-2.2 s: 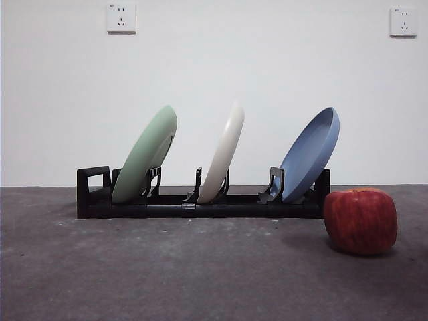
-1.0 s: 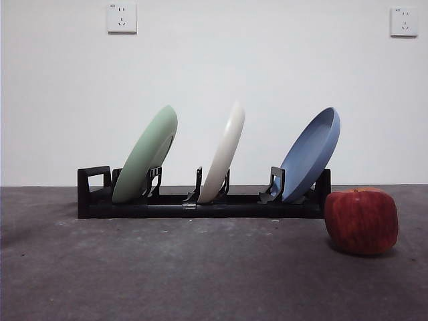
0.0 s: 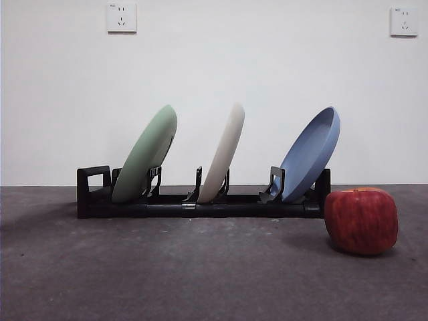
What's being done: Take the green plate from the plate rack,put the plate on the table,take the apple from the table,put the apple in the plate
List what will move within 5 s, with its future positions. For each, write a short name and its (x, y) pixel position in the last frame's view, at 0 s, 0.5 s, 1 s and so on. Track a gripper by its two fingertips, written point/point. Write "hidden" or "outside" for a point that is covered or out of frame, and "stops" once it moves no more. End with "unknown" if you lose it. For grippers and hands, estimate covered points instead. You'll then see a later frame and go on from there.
green plate: (145, 154) (145, 154) (145, 154) (145, 154) (148, 138) (159, 72) hidden (111, 39) (187, 176) (187, 237) (186, 239)
left gripper: outside outside outside (148, 112)/(177, 101) (160, 98)/(175, 96) (174, 35)/(185, 35) outside outside (239, 158)/(249, 168) (238, 241)/(249, 254) (217, 215)/(251, 234)

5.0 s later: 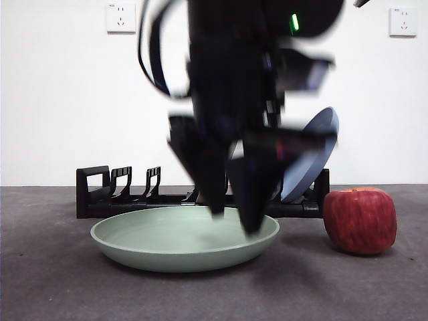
red apple: (360, 221) (360, 221) (360, 221) (360, 221) (364, 222) (350, 192) (218, 127) (194, 176) (198, 210) (194, 214) (191, 214)
right gripper: outside outside (350, 29)/(422, 49) (324, 150)/(383, 156) (330, 219)/(396, 205) (316, 193)/(383, 177) (186, 120)/(247, 132) (162, 175)/(224, 171) (167, 208)/(229, 200) (171, 169)/(234, 169) (184, 95)/(244, 107)

